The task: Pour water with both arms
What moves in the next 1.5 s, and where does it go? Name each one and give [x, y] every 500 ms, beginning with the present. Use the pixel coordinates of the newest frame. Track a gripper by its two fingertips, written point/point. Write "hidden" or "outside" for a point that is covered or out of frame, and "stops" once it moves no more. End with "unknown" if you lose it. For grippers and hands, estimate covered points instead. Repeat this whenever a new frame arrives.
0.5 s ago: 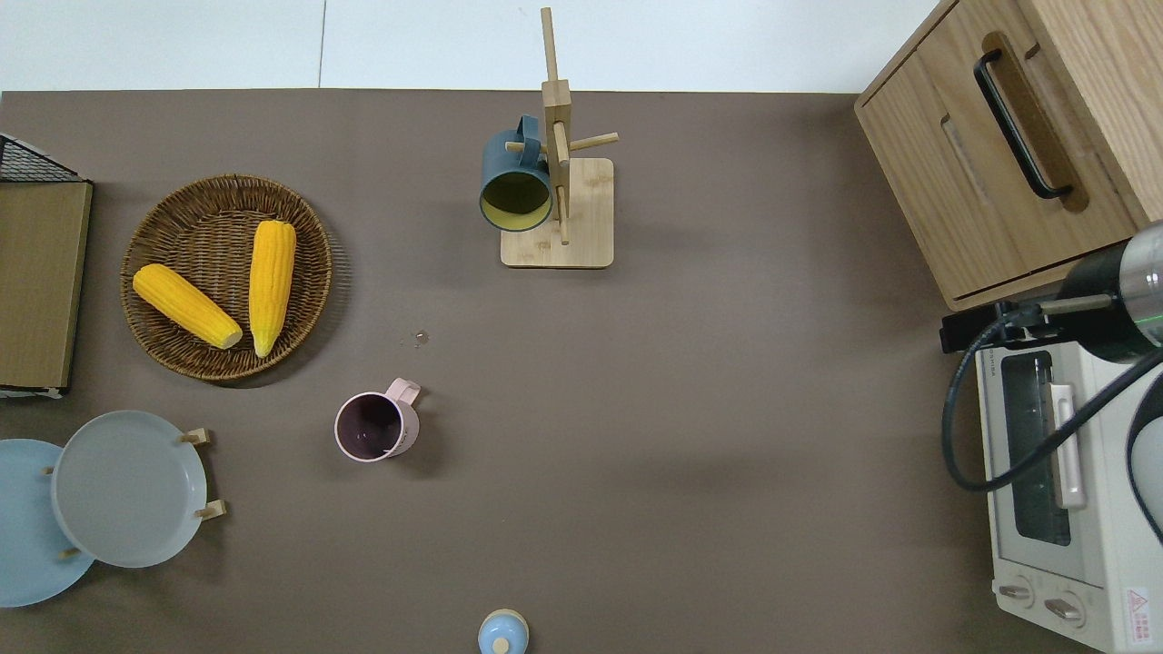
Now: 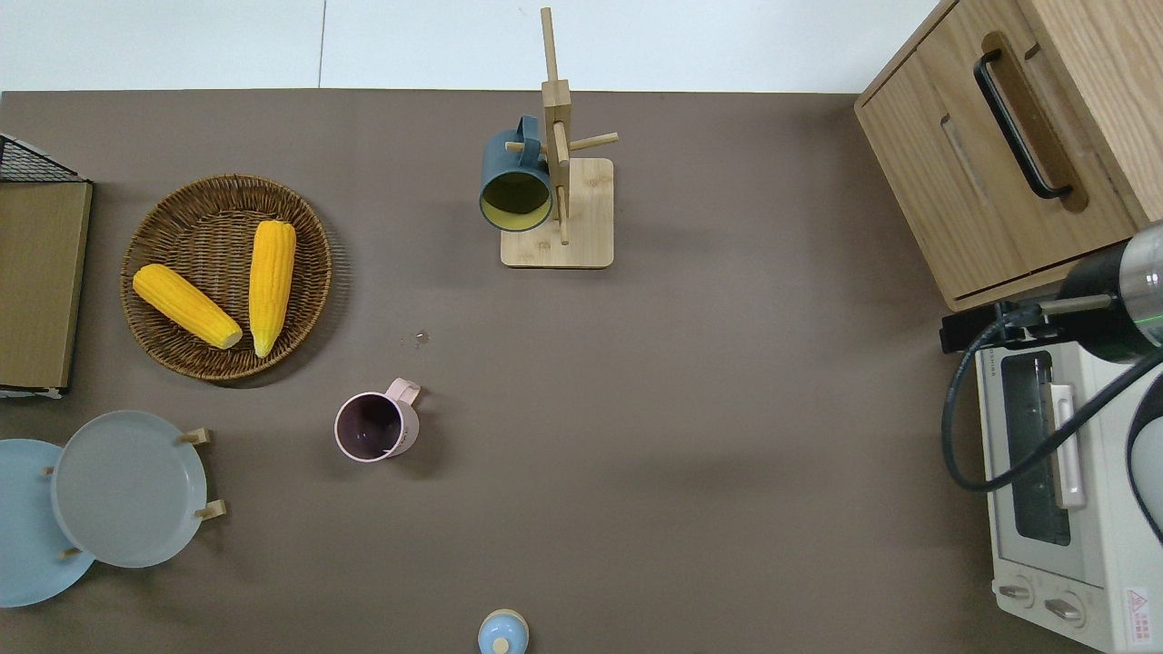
left gripper: outside [31, 309]/[29, 329] [133, 298]/[130, 323] [243, 287]/[238, 317]

